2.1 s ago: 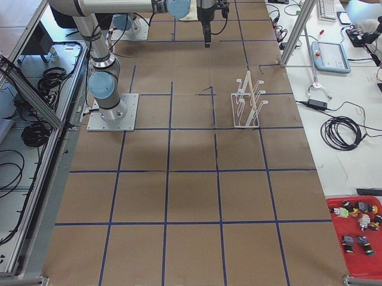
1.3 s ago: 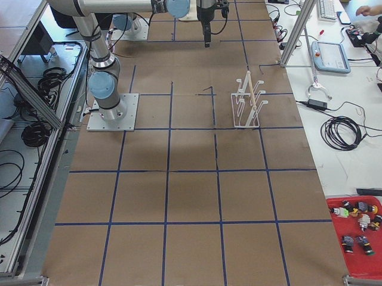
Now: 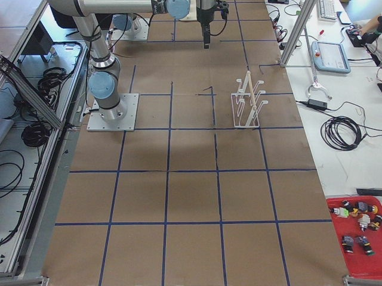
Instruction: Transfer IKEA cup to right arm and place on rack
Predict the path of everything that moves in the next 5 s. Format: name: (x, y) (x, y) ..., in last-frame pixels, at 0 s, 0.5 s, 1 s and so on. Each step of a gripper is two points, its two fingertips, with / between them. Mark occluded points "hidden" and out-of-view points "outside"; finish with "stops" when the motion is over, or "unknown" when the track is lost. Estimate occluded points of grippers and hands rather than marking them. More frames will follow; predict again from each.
robot's left gripper: outside outside outside outside (206, 4)/(206, 10) (204, 8)/(204, 14) (203, 9)/(204, 15) (203, 10)/(203, 13) (204, 8)/(204, 8) outside outside
robot's right gripper: (205, 37)/(206, 48) (205, 37)/(207, 49) (206, 37)/(207, 48) (208, 36)/(209, 48) (219, 32)/(221, 45) (224, 25)/(224, 41) (225, 17)/(221, 34) (221, 14)/(216, 32) (220, 15)/(214, 32) stops

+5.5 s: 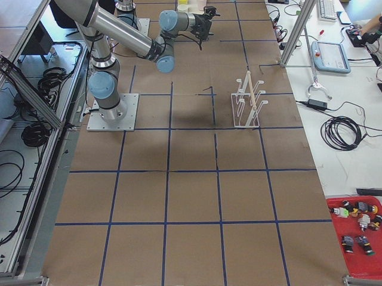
light blue cup: hidden hidden hidden (226, 18) (222, 21) (219, 25) (219, 25) (220, 25) (220, 24) (221, 24) (227, 25)
robot's left gripper: outside (232, 0)/(232, 0) (223, 14)/(223, 14) (215, 20)/(215, 20) (213, 21)/(213, 21) (213, 21)/(213, 21) (213, 21)/(213, 21) (214, 21)/(213, 21) (215, 20)/(213, 19) (218, 16)/(212, 13) (221, 7)/(216, 3)
robot's right gripper: (220, 17)/(214, 33) (219, 17)/(213, 34) (220, 19)/(211, 34) (220, 21)/(211, 35) (222, 22)/(213, 36) (225, 20)/(216, 34) (227, 20)/(218, 33) (226, 21)/(219, 31) (226, 20)/(219, 30) (226, 20)/(219, 29) (233, 20)/(227, 31)

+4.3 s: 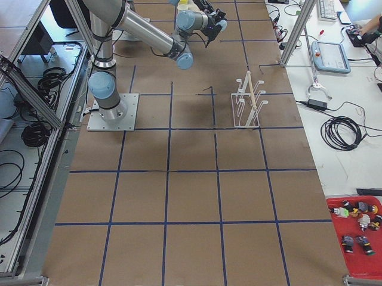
light blue cup: (220, 24) (222, 24) (238, 28) (254, 41) (266, 55) (269, 65) (267, 72) (264, 79) (262, 85) (259, 89) (259, 89)
robot's left gripper: (216, 19)/(212, 17) (220, 9)/(214, 6) (224, 6)/(224, 4) (224, 2)/(228, 4) outside outside outside outside outside outside/(185, 4) (186, 6)/(185, 12)
robot's right gripper: (226, 20)/(219, 29) (228, 20)/(222, 30) (243, 22)/(238, 35) (260, 35)/(258, 49) (270, 51)/(270, 63) (274, 62)/(276, 73) (273, 70)/(274, 80) (269, 75)/(269, 85) (267, 72)/(268, 86) (269, 64)/(270, 79) (269, 40)/(271, 55)

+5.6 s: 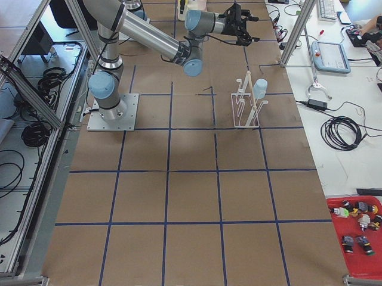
white cup: (183, 11) hidden hidden hidden hidden hidden hidden hidden (234, 6) (228, 15) (228, 16)
robot's left gripper: (183, 8)/(183, 15) (182, 9)/(182, 14) (183, 12)/(182, 12) (188, 0)/(188, 0) outside outside outside outside (229, 4)/(229, 4) (221, 14)/(221, 14) (221, 13)/(221, 13)
robot's right gripper: (256, 20)/(256, 38) (240, 10)/(238, 30) (234, 8)/(229, 27) (233, 8)/(227, 26) (233, 9)/(226, 26) (230, 7)/(224, 24) (228, 9)/(220, 25) (230, 15)/(221, 29) (231, 17)/(222, 31) (234, 10)/(225, 24) (233, 12)/(224, 25)

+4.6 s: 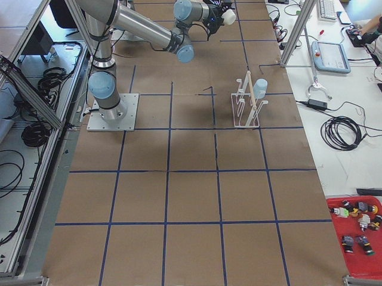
white cup: (227, 16) (228, 16) (228, 16) (228, 16) (228, 16) (228, 16) (228, 16) (234, 19) (254, 33) (265, 52) (271, 69)
robot's left gripper: (221, 14)/(221, 14) (221, 13)/(221, 13) (221, 13)/(221, 13) (221, 13)/(221, 13) (221, 13)/(221, 13) (223, 12)/(221, 12) (225, 8)/(218, 7) outside outside outside outside
robot's right gripper: (235, 10)/(225, 24) (233, 12)/(224, 26) (233, 10)/(223, 24) (234, 10)/(225, 24) (234, 11)/(226, 23) (234, 12)/(227, 22) (235, 12)/(228, 22) (245, 18)/(238, 29) (260, 27)/(255, 40) (270, 46)/(267, 61) (280, 64)/(279, 77)

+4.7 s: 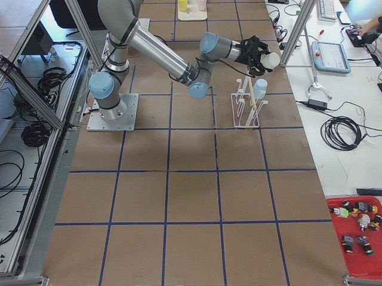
white cup: (269, 61) (273, 75) (275, 88) (273, 94) (271, 97) (268, 101) (265, 105) (264, 107) stops
robot's right gripper: (274, 56)/(272, 70) (282, 71)/(282, 83) (280, 84)/(280, 95) (277, 90)/(277, 102) (275, 94)/(275, 105) (273, 92)/(273, 105) (273, 88)/(273, 103) (275, 72)/(276, 88) (265, 53)/(266, 69) (243, 42)/(244, 57) (227, 39)/(227, 54)

